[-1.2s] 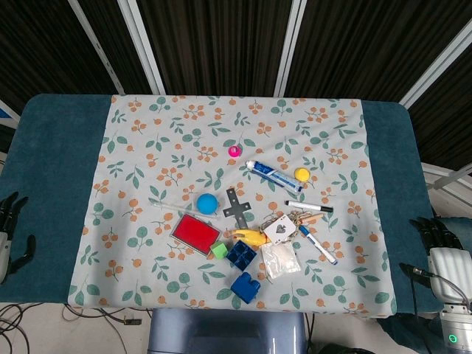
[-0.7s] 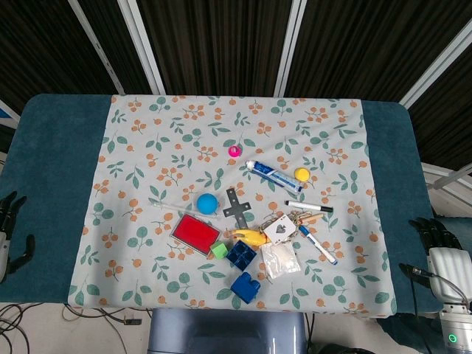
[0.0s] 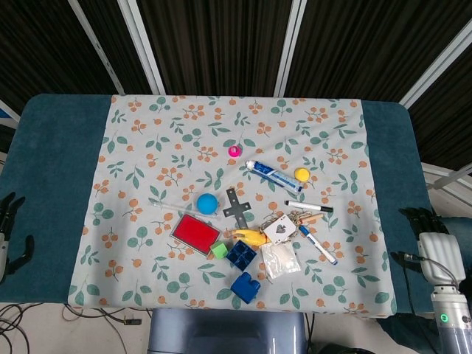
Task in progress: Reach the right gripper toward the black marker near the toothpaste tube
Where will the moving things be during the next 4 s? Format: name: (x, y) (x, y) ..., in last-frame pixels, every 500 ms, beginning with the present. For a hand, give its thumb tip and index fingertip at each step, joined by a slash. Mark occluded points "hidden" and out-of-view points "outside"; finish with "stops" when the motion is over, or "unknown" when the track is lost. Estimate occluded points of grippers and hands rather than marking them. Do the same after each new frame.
white marker with black cap: (309, 206) (309, 206) (309, 206) (309, 206) (309, 206) (309, 206) (308, 206) (306, 205) (303, 198)
right robot hand: (390, 253)/(400, 210) (353, 212)/(354, 178) (320, 208)/(324, 178) (315, 210)/(318, 187) (314, 211)/(318, 192) (313, 212)/(316, 198) (311, 211)/(314, 202) (309, 210)/(312, 203) (307, 204)/(308, 196)

